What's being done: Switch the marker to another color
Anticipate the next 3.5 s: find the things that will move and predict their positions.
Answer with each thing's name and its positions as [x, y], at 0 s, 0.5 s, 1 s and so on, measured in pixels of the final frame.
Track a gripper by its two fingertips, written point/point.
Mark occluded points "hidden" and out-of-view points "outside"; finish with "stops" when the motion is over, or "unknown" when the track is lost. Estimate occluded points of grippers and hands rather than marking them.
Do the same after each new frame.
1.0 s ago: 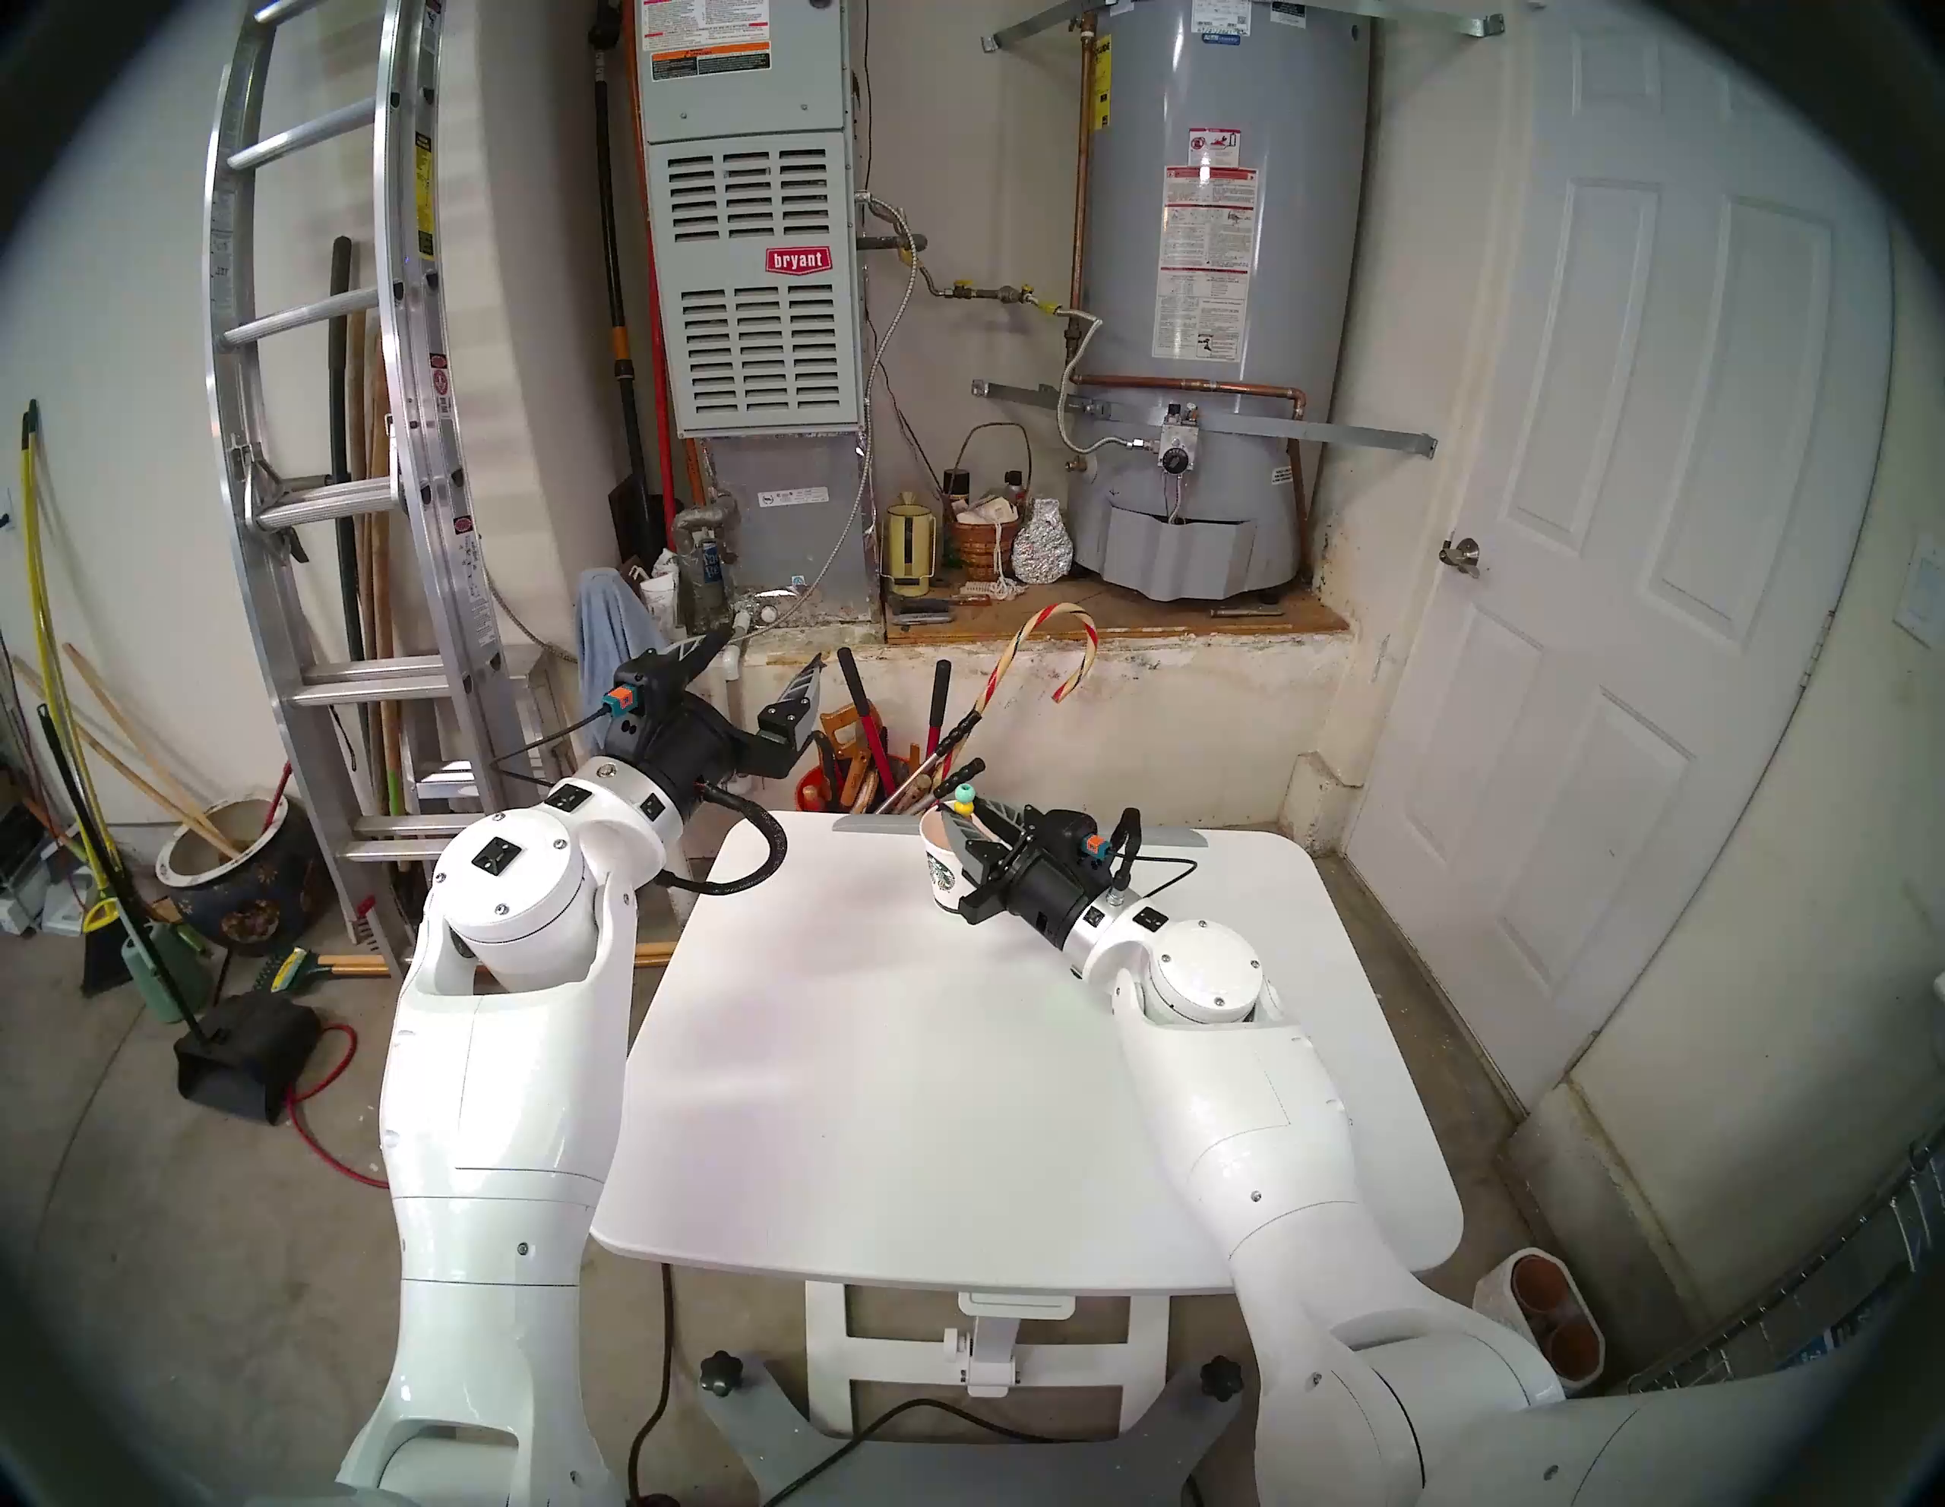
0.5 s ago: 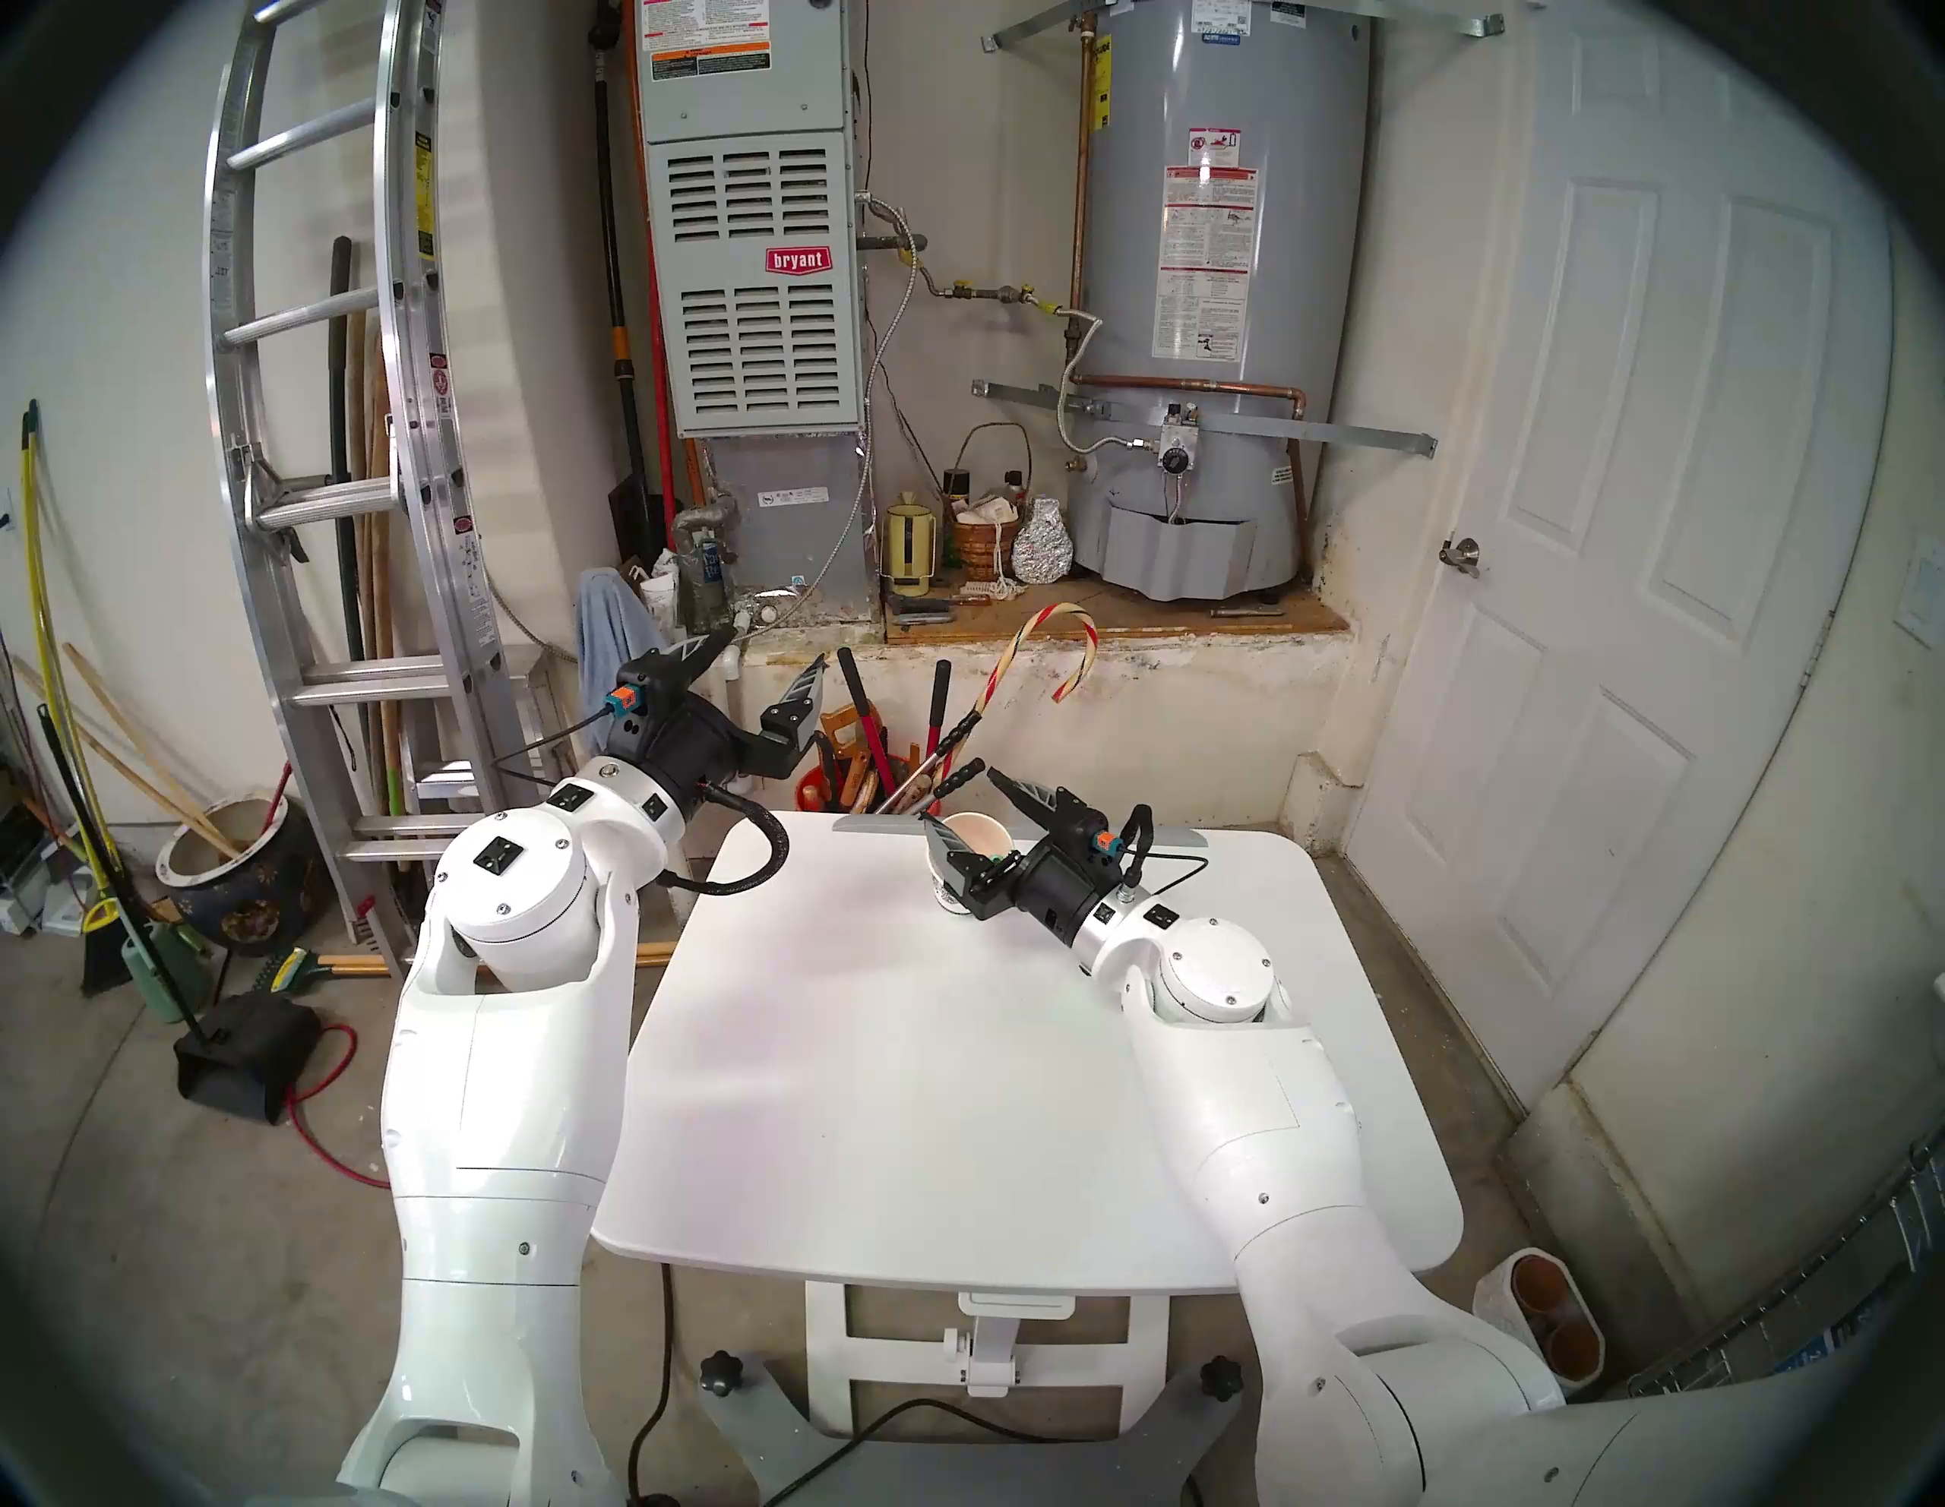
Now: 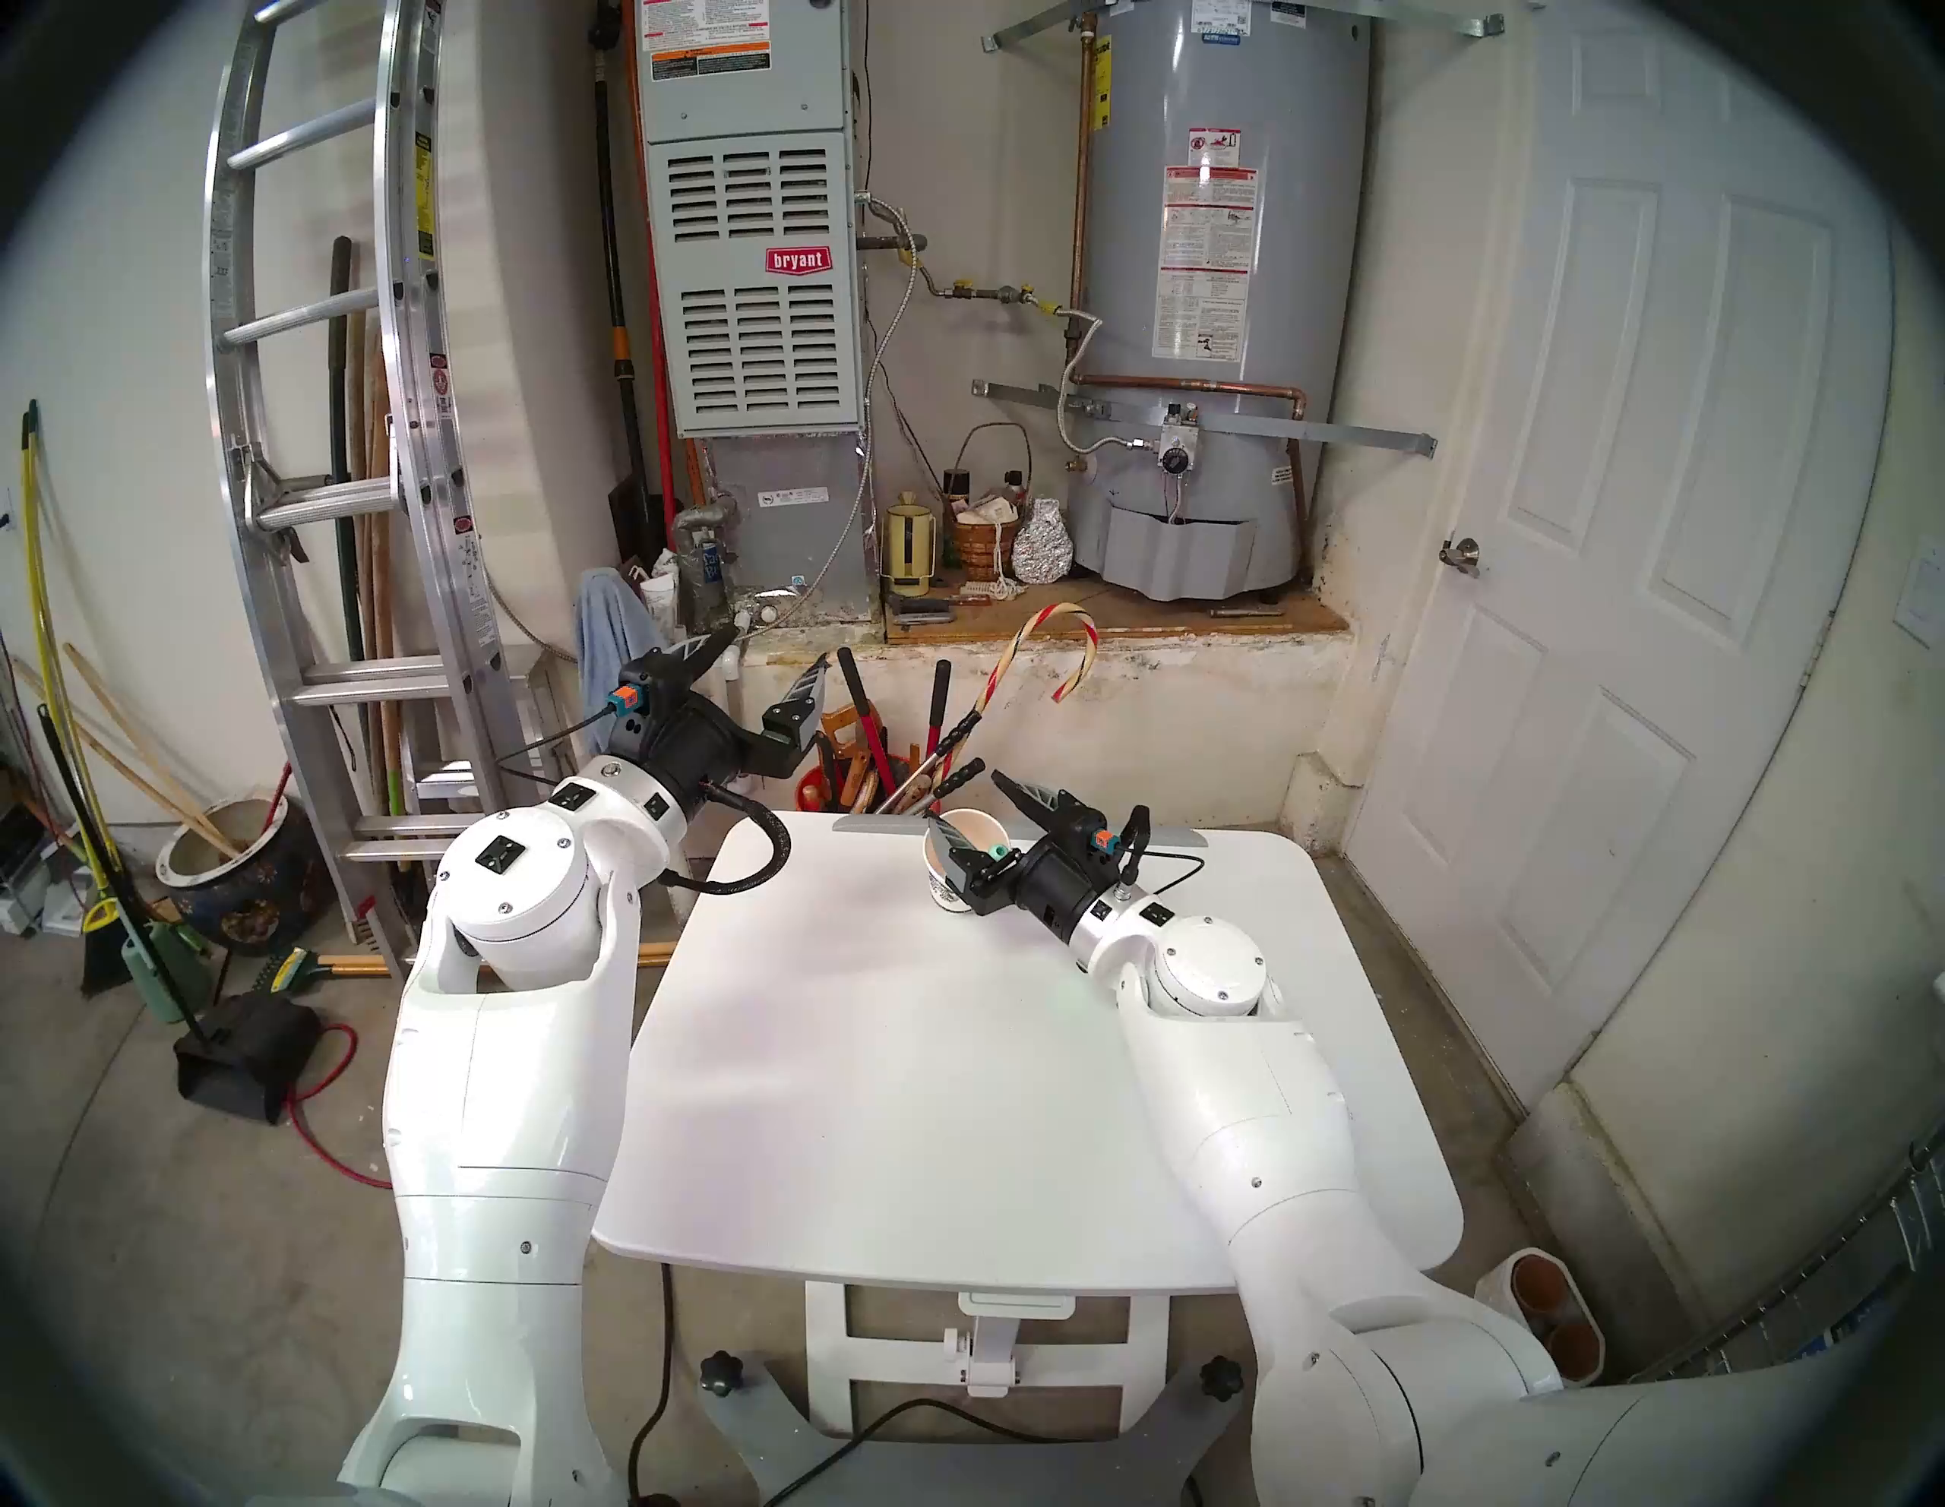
robot's left gripper: [733, 631]/[819, 657] [731, 630]/[817, 656] [724, 630]/[811, 655] [722, 630]/[809, 655] [701, 631]/[789, 648] [743, 632]/[831, 645] [710, 626]/[799, 636] [695, 652]/[782, 655]
robot's right gripper: [991, 779]/[926, 812] [984, 744]/[919, 772] [981, 724]/[916, 749] [979, 702]/[914, 728] [1121, 605]/[1048, 620] [1224, 672]/[1149, 679] [1268, 725]/[1190, 729] [1272, 715]/[1189, 718]

